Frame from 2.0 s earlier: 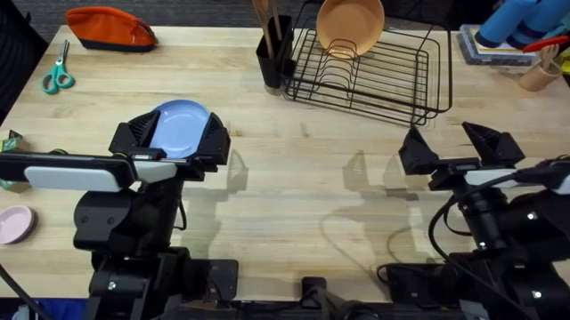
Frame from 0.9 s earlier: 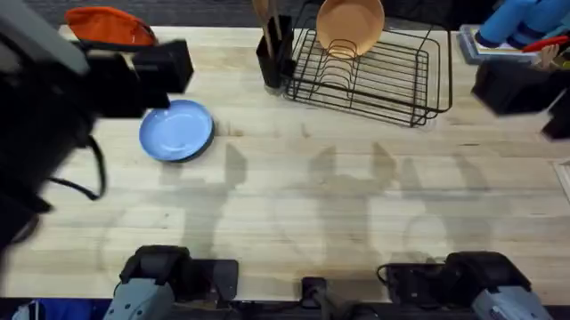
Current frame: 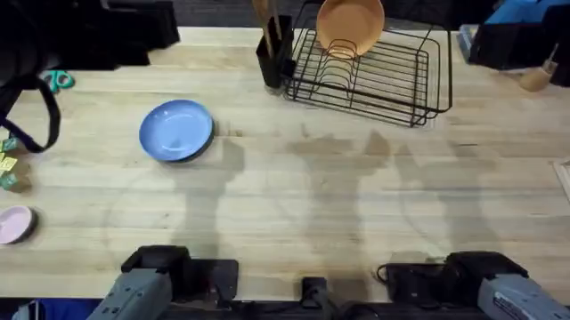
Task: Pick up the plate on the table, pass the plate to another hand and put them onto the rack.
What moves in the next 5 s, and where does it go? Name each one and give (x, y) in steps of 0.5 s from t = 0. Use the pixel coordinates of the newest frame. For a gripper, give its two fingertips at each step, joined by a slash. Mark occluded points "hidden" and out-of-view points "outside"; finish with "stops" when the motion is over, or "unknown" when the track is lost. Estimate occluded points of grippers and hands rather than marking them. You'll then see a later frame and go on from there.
blue plate: (176, 130) (176, 130) (176, 130) (176, 130) (176, 130) (176, 130) (176, 130) (176, 130) (176, 128) (177, 120) (179, 109)
left gripper: (105, 20)/(175, 20) (58, 55)/(125, 37) (74, 108)/(140, 84) (77, 111)/(137, 97) (80, 121)/(136, 105) (88, 128)/(140, 112) (105, 132)/(152, 116) (124, 142)/(161, 128) (141, 135)/(154, 130) (143, 121)/(150, 118) (142, 106)/(148, 103)
right gripper: (472, 43)/(545, 46) (458, 59)/(531, 71) (452, 60)/(524, 73) stops

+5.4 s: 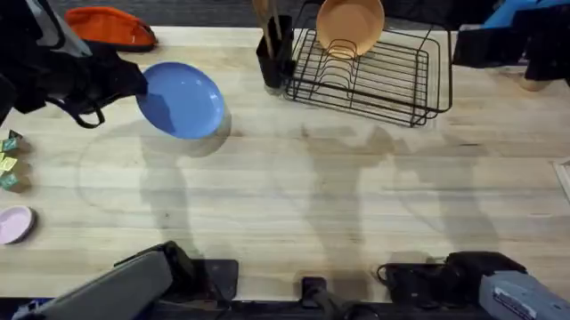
blue plate: (180, 100) (233, 89) (276, 76) (294, 76) (296, 76) stops
left gripper: (142, 94)/(146, 91) (194, 78)/(199, 76) (237, 68)/(242, 65) (255, 65)/(260, 62) (256, 66)/(261, 63) (257, 66)/(263, 63) (257, 66)/(263, 63) (257, 66)/(263, 63) (257, 66)/(263, 63) (257, 66)/(263, 63) (241, 76)/(282, 49)
right gripper: (452, 60)/(524, 72) (452, 60)/(524, 72) (444, 60)/(515, 71) (414, 46)/(450, 60) (411, 44)/(446, 60) (353, 68)/(387, 79) (338, 60)/(370, 75) (319, 67)/(351, 81) (325, 71)/(344, 79) (331, 76)/(337, 77) (332, 76)/(338, 77)

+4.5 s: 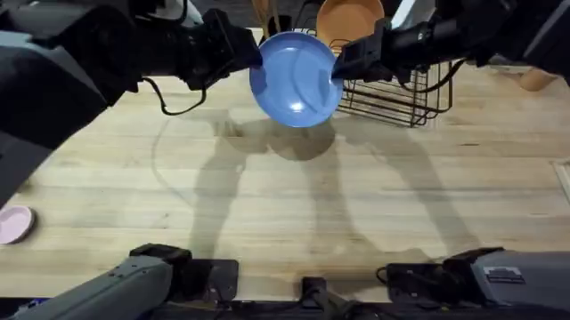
blue plate: (296, 79) (297, 81) (305, 76) (322, 52) (348, 23) (361, 9) (361, 7) (361, 4) (361, 5) (360, 6) (353, 21)
left gripper: (257, 66)/(263, 63) (241, 76)/(282, 49) (240, 64)/(281, 48) (230, 72)/(266, 52) (225, 75)/(259, 53) stops
right gripper: (331, 76)/(337, 77) (332, 76)/(338, 77) (340, 72)/(346, 74) (358, 29)/(363, 34) (385, 5)/(390, 7) (395, 0)/(400, 1) (390, 1)/(395, 3) (384, 2)/(390, 5) (380, 5)/(385, 9) (377, 8)/(382, 13) (368, 24)/(374, 28)

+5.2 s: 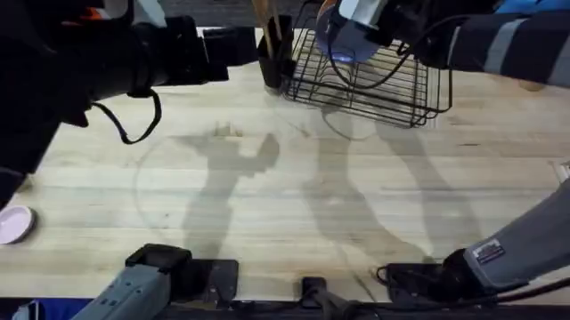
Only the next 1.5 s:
right gripper: (363, 34)/(369, 37) (350, 47)/(370, 27) (345, 51)/(370, 21) (356, 37)/(381, 16)

